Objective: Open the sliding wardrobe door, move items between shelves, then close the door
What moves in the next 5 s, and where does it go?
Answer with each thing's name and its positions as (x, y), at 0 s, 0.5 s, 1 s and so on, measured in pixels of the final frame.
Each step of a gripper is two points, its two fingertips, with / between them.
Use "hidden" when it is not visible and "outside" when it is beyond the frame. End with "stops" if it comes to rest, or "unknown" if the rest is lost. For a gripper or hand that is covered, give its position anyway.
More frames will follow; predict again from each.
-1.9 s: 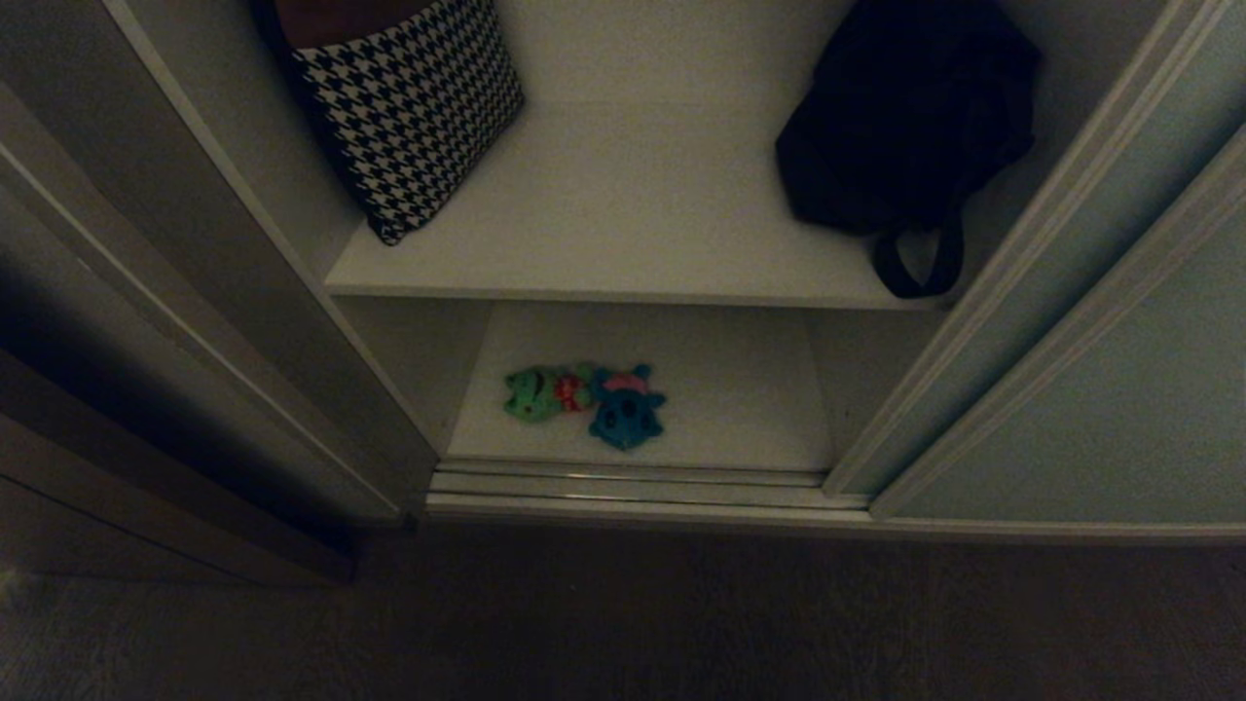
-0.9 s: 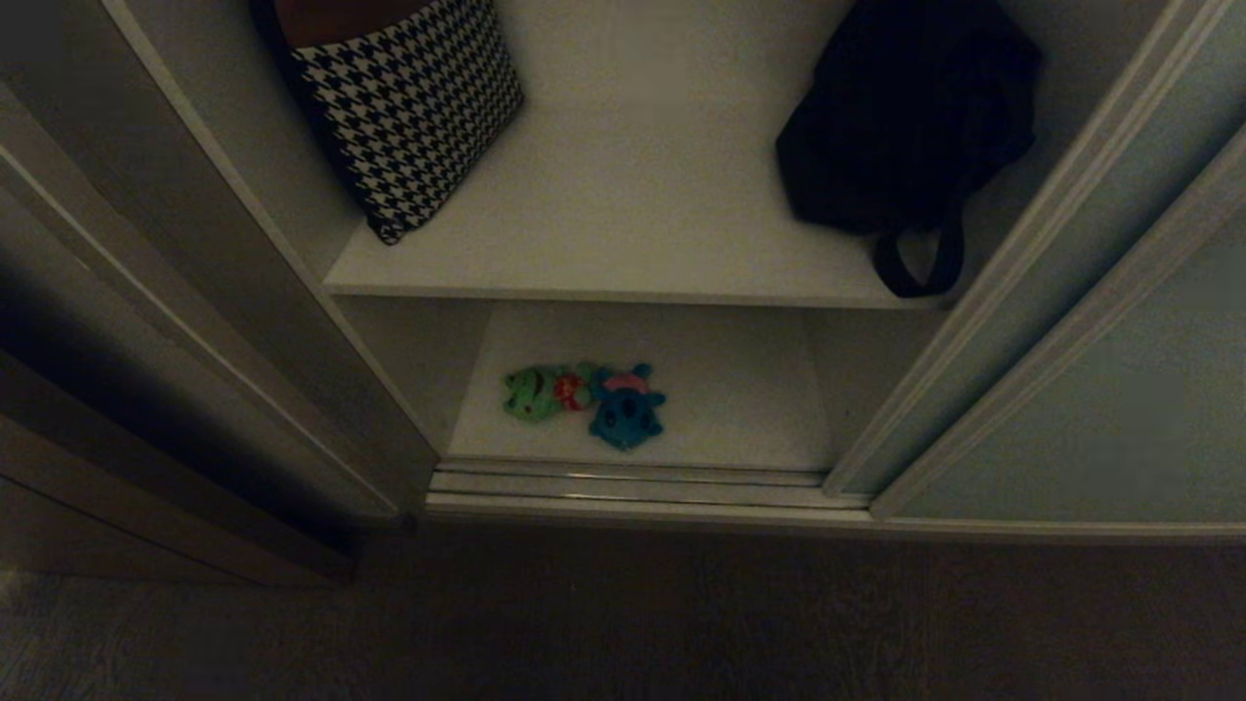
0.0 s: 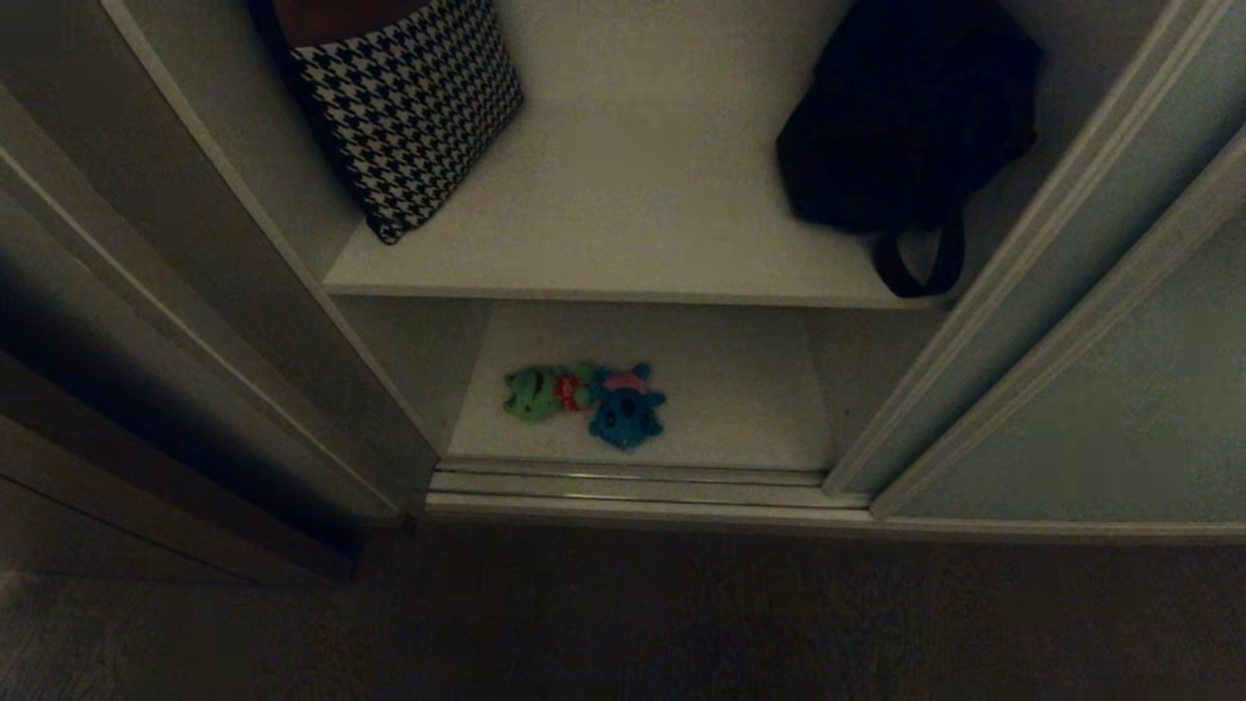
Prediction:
frosted glass sliding wardrobe door: (1123, 399) (1123, 399) (1123, 399) (1123, 399) (1118, 385) (1100, 348) (1081, 314) (1067, 301) (1053, 288) stops
robot's right gripper: outside outside outside outside (1230, 164)/(1232, 165) (1103, 194)/(1104, 195) (1106, 207)/(1107, 207) (1233, 142)/(1234, 141) (1148, 64)/(1150, 64) (1062, 51)/(1064, 51) (1011, 76)/(1013, 76)

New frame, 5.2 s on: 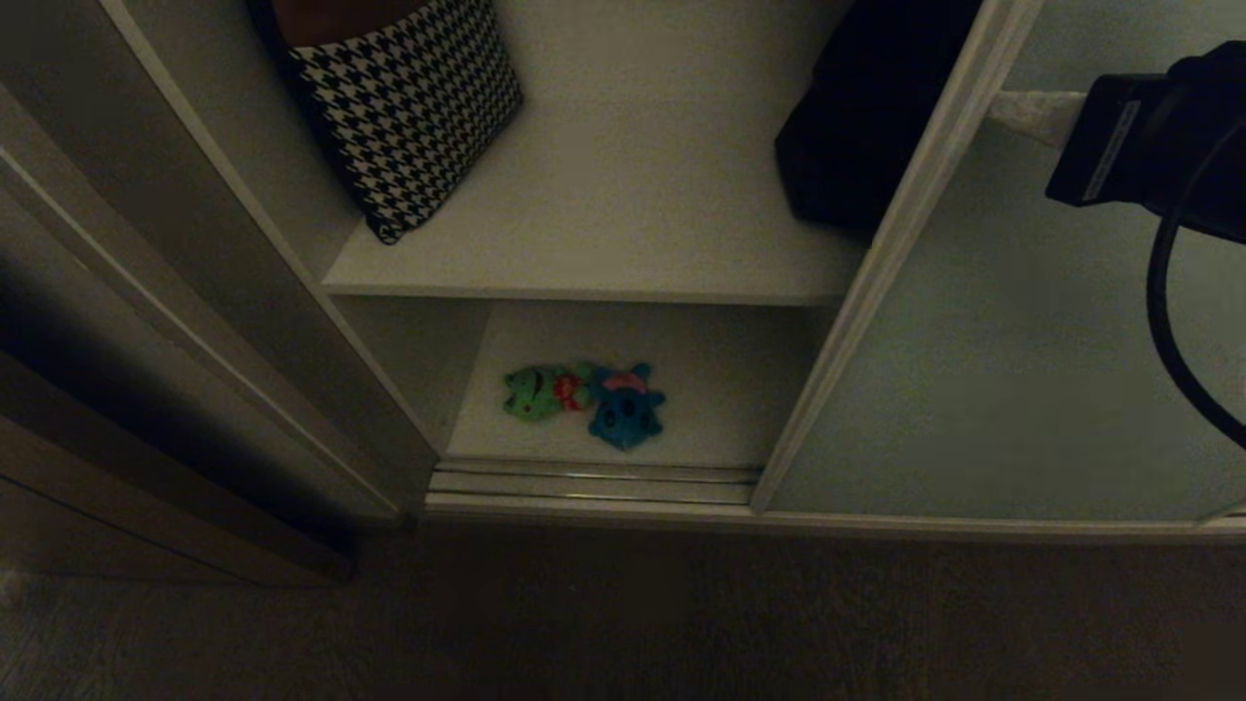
frosted glass sliding wardrobe door: (1055, 288) (1040, 281) (989, 265) (923, 254) (870, 243) (841, 238) (817, 234) (792, 230) stops
robot's right gripper: (1004, 75)/(1006, 75) (944, 75)/(947, 75) (799, 94)/(801, 94) (967, 71)/(969, 71) outside outside outside outside outside outside outside

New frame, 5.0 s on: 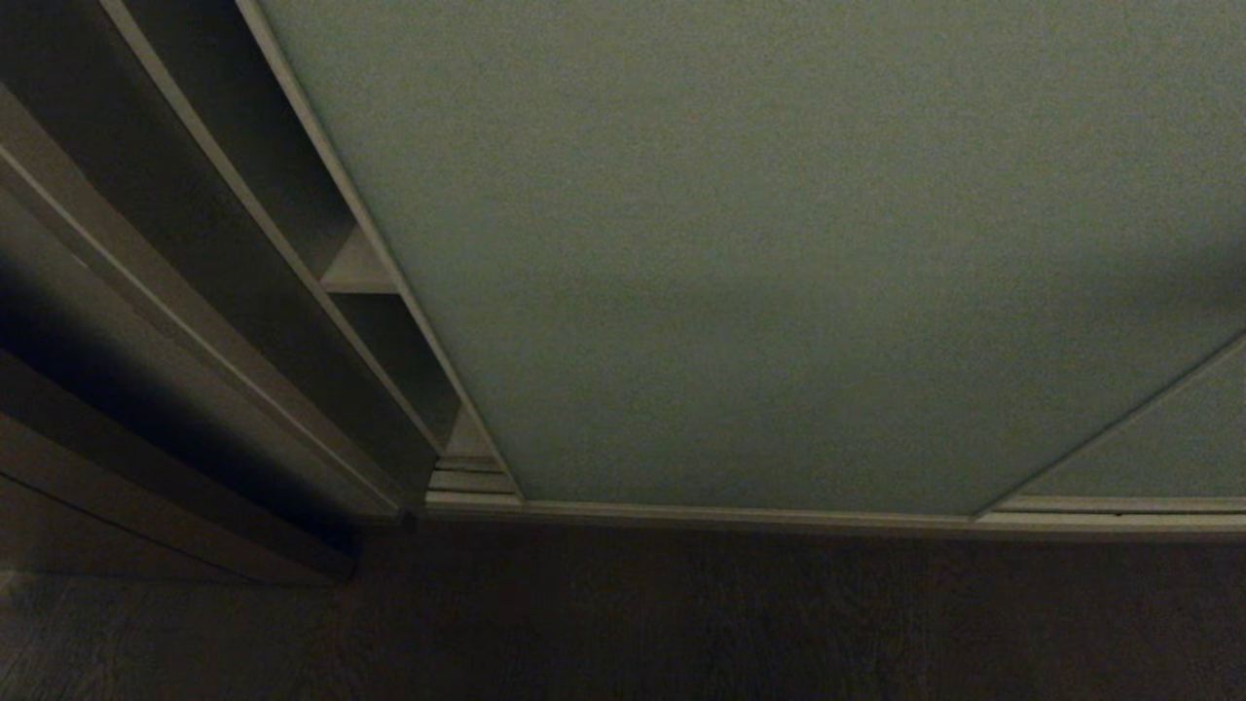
frosted glass sliding wardrobe door: (794, 230) (778, 228) (758, 225) (731, 221) (706, 218) (687, 215) stops

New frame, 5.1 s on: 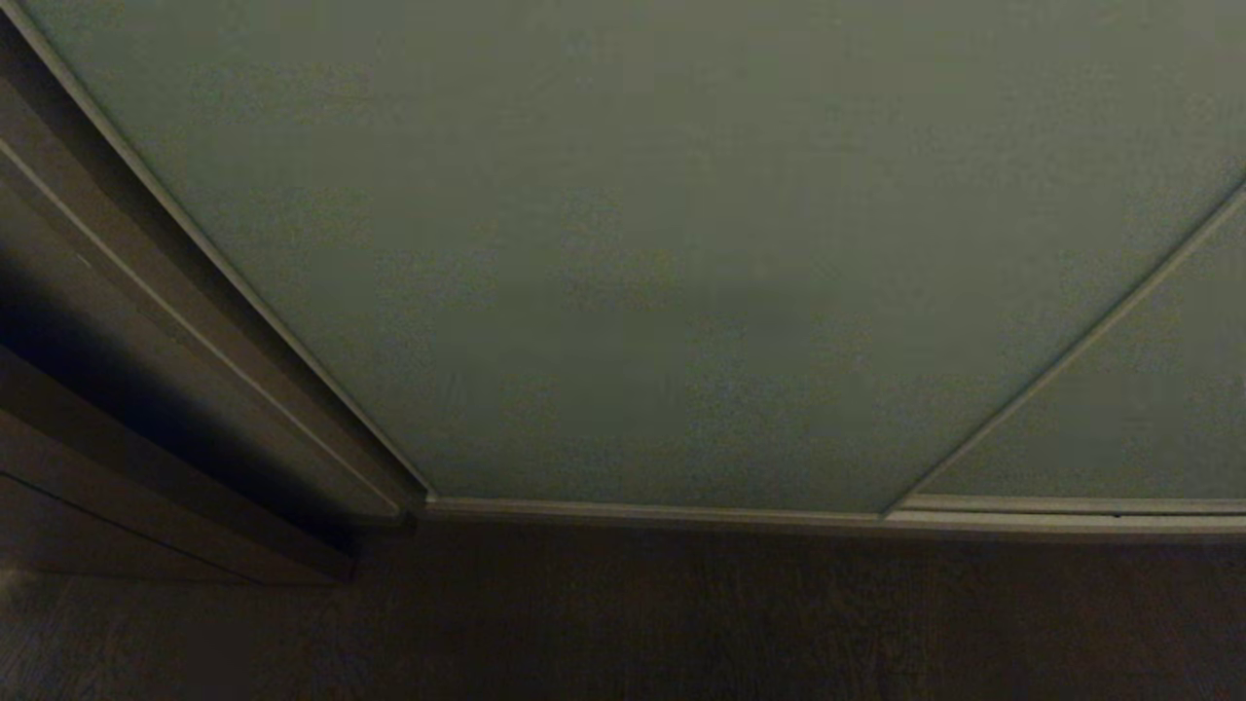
frosted glass sliding wardrobe door: (681, 214) (681, 214) (681, 214) (681, 214) (681, 214) (681, 214) (681, 214) (681, 214) (694, 216) (710, 219) (726, 222)

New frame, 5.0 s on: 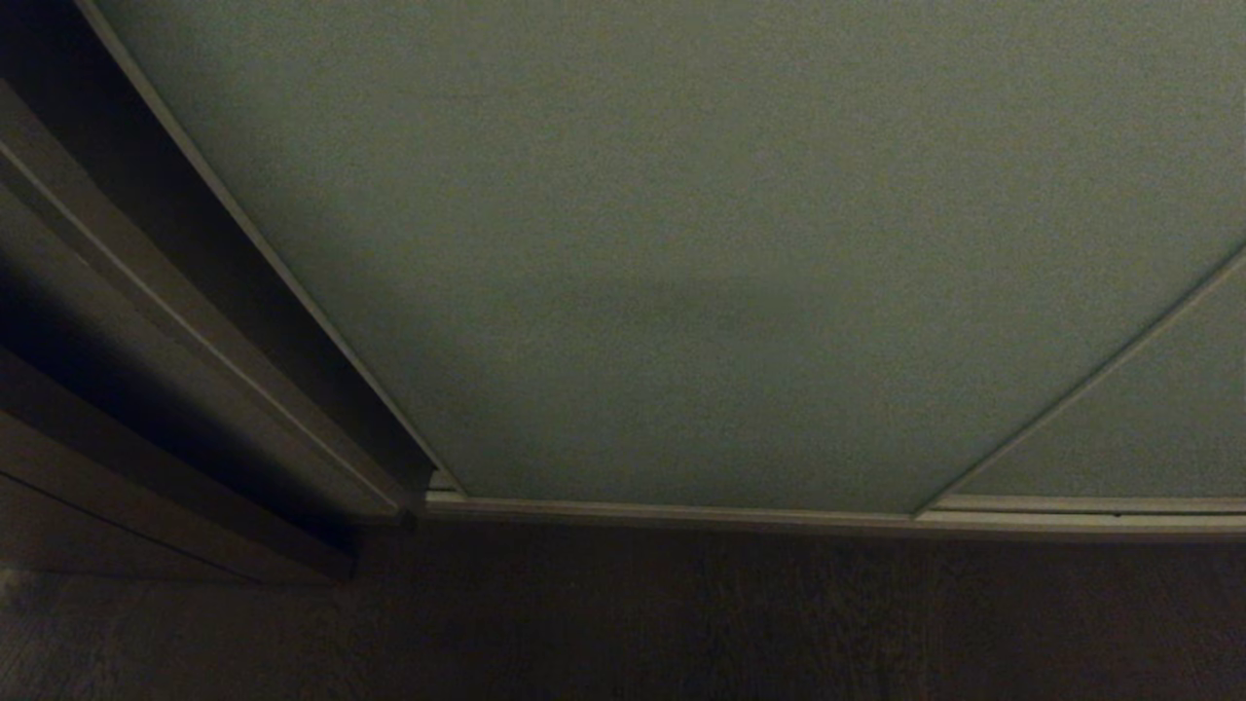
frosted glass sliding wardrobe door: (726, 222) (787, 232) (849, 241) (910, 254) (975, 276) (1040, 298) (1087, 327) (1108, 366) (1129, 404) (1142, 420) (1151, 424)
robot's left gripper: outside outside outside outside (175, 239)/(177, 239) (44, 694)/(46, 694) outside outside stops

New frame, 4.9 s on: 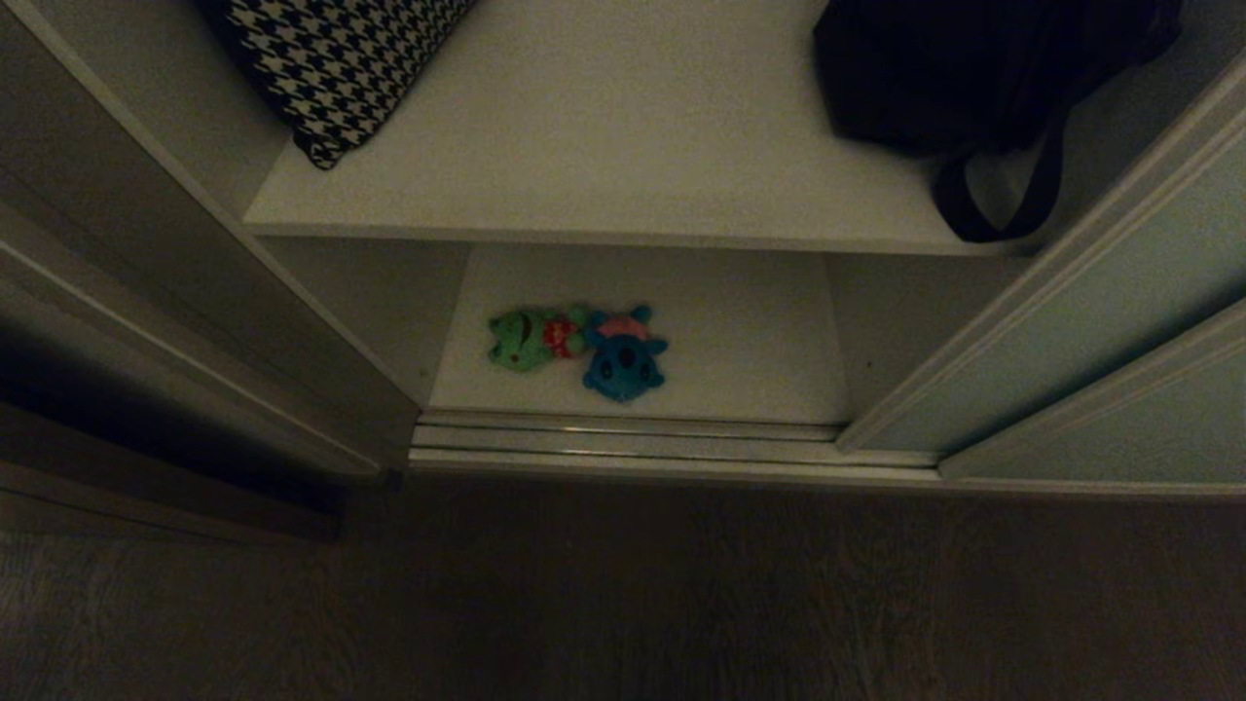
frosted glass sliding wardrobe door: (1151, 426) (1155, 413) (1156, 403) (1159, 398) stops
robot's left gripper: outside outside outside outside outside outside (275, 550)/(276, 551) (385, 431)/(386, 431) (404, 314)/(416, 314) (393, 263)/(442, 259) (421, 263)/(477, 248)

